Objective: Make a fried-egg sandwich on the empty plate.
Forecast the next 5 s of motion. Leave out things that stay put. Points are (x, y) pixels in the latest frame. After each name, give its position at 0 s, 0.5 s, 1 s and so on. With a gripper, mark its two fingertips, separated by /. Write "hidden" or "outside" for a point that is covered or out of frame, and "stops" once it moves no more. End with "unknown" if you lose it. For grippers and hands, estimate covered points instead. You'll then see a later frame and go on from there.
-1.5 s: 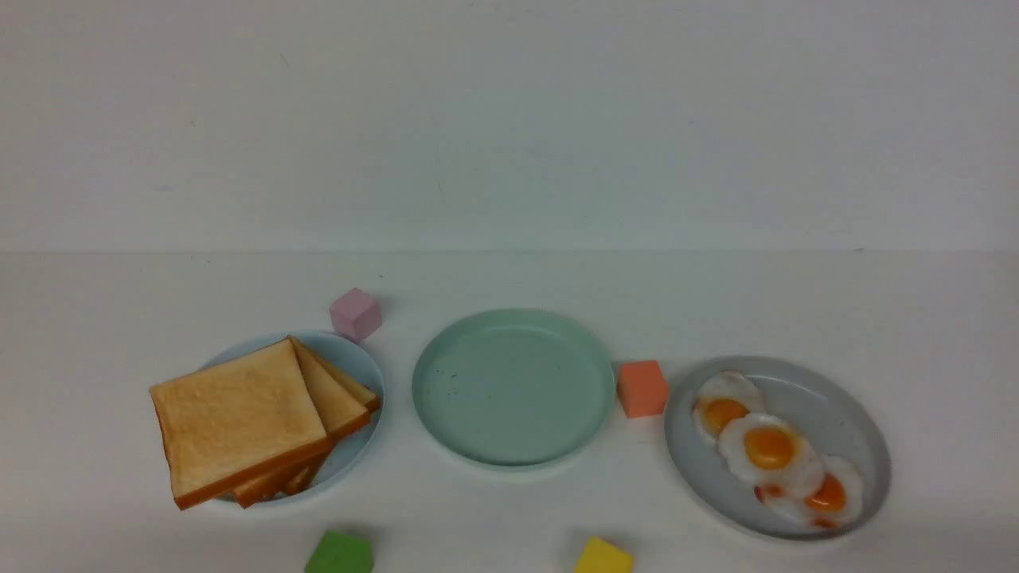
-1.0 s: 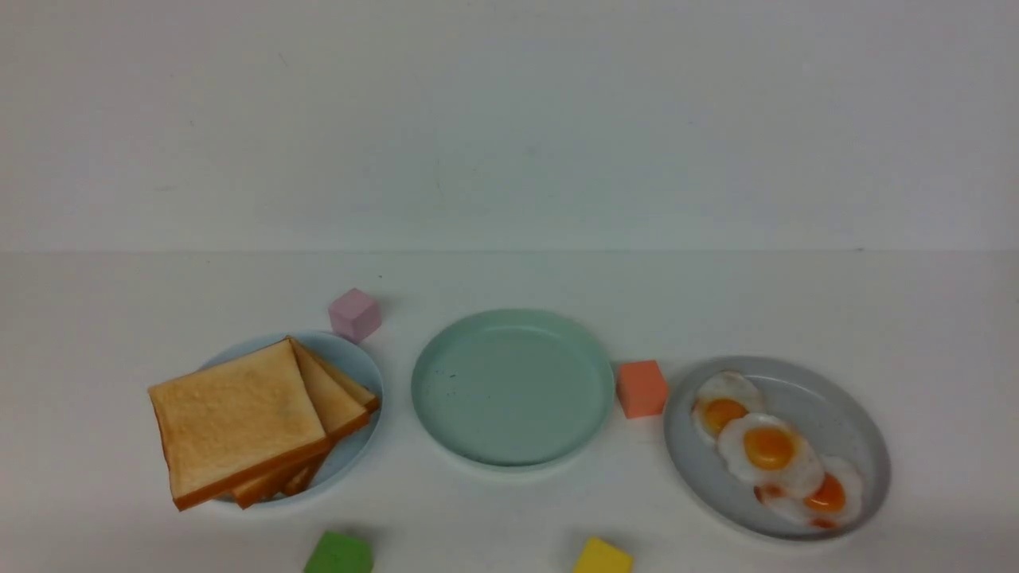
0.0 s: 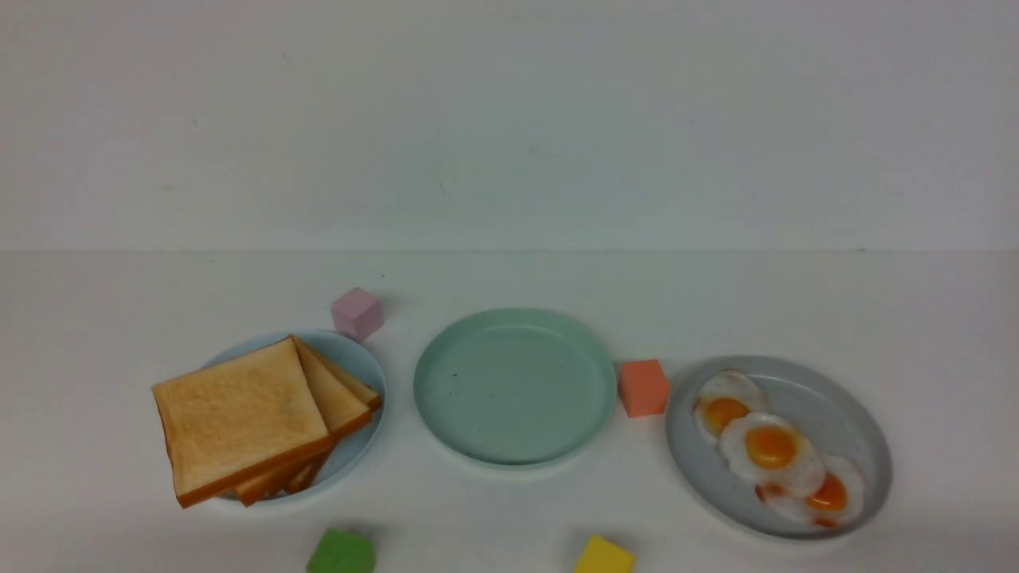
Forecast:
toast slice: (240, 420) (240, 420) (240, 420) (240, 420) (240, 420) (240, 420) (240, 419) (239, 418) (240, 416) (245, 405) (253, 371)
robot's left gripper: outside outside/(25, 571) outside outside (117, 390)/(154, 362) (107, 395)/(139, 364) (97, 495)/(153, 435) (157, 486)/(207, 437) (185, 476)/(207, 454) (198, 469)/(198, 469) (182, 425)/(182, 425)

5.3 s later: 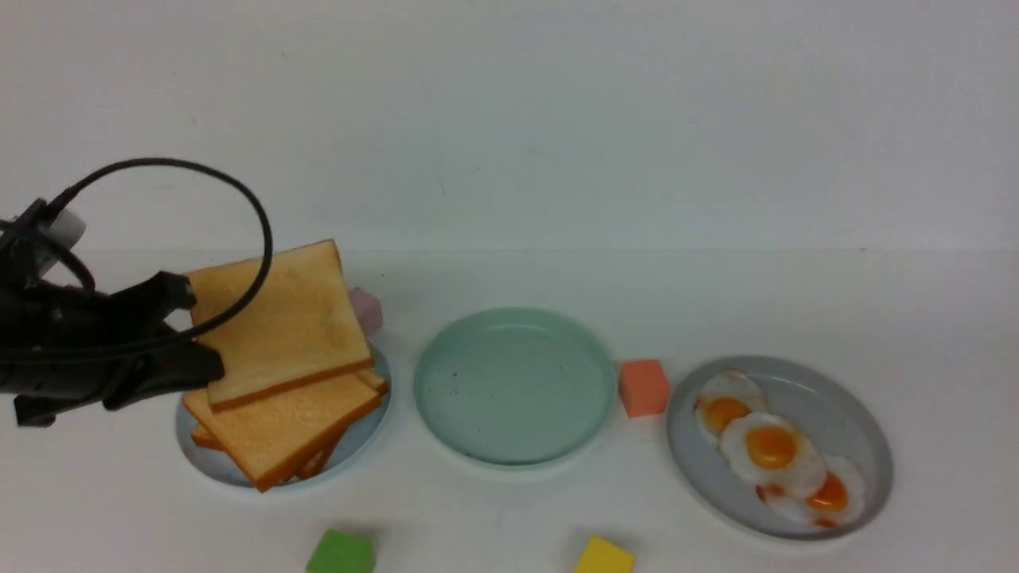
toast slice: (280, 325) (511, 314) (527, 353) (520, 374) (516, 387) stops
fried egg: (771, 454) (771, 454) (771, 454) (771, 454) (771, 454) (771, 454) (771, 454) (771, 454) (771, 454) (766, 457) (750, 420)
robot's left gripper: (215, 370)/(215, 370) (450, 341)/(450, 341) (474, 374)/(474, 374) (437, 407)/(469, 392) (341, 336)/(411, 329) (312, 417)/(343, 433) (373, 408)/(389, 438) (381, 409)/(398, 439) (381, 406)/(398, 437) (371, 411)/(388, 442) (371, 411)/(388, 442)
robot's right gripper: outside outside outside outside (977, 395)/outside (823, 393)/(870, 387) (798, 395)/(836, 393) (797, 419)/(828, 413) (775, 433)/(800, 429) (782, 440)/(787, 440) (784, 422)/(789, 421)

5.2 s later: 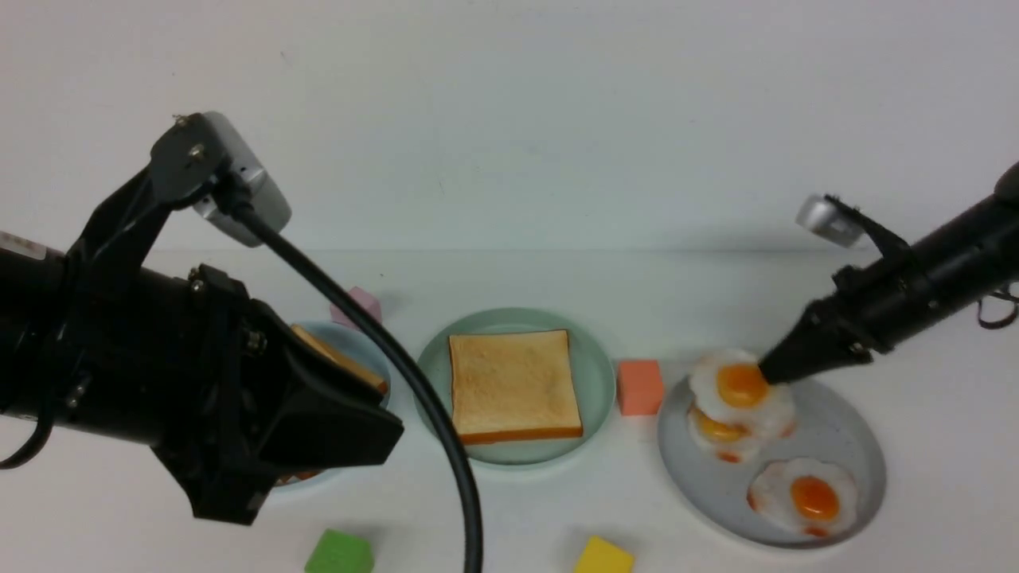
toast slice: (282, 407) (282, 407) (282, 407) (282, 407) (282, 407) (282, 407) (282, 407) (290, 403) (302, 358) (377, 340) (494, 339)
fried egg: (742, 393) (514, 341) (513, 361) (513, 369) (514, 369) (514, 369) (514, 369) (514, 369) (514, 369) hidden hidden
robot's left gripper: (371, 410)/(388, 441) (354, 307)/(380, 328) (345, 325)/(370, 348) (313, 294)/(345, 298) (179, 372)/(208, 350) (158, 461)/(207, 412) (222, 461)/(257, 408) (245, 448)/(262, 421) (260, 420)/(276, 399) (366, 336)/(383, 325) (462, 348)/(478, 339)
robot's right gripper: (765, 374)/(769, 375) (548, 323)/(553, 324) (535, 347)/(541, 348) (570, 281)/(603, 275) (566, 283)/(599, 265) (619, 340)/(653, 316) (672, 340)/(678, 337) (678, 357)/(678, 357) (688, 371)/(689, 371) (698, 377)/(698, 377) (705, 402)/(706, 400)

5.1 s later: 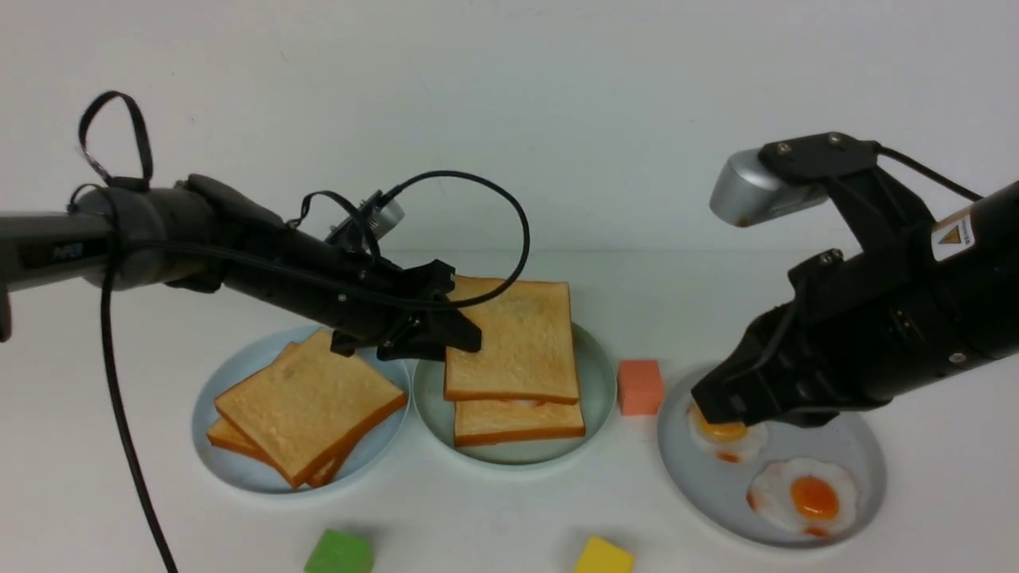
toast slice: (509, 339) (511, 354) (510, 362) (509, 368) stops
robot's left gripper: (463, 351)/(478, 342) (466, 364)/(481, 356) (449, 381)/(490, 358) (289, 304)/(354, 298) (237, 184)/(237, 184) (68, 524)/(68, 524) outside outside outside outside outside
robot's right gripper: (705, 402)/(706, 400) (705, 402)/(708, 400) (704, 402)/(708, 399) (721, 366)/(731, 361) (951, 237)/(967, 235) outside outside stops

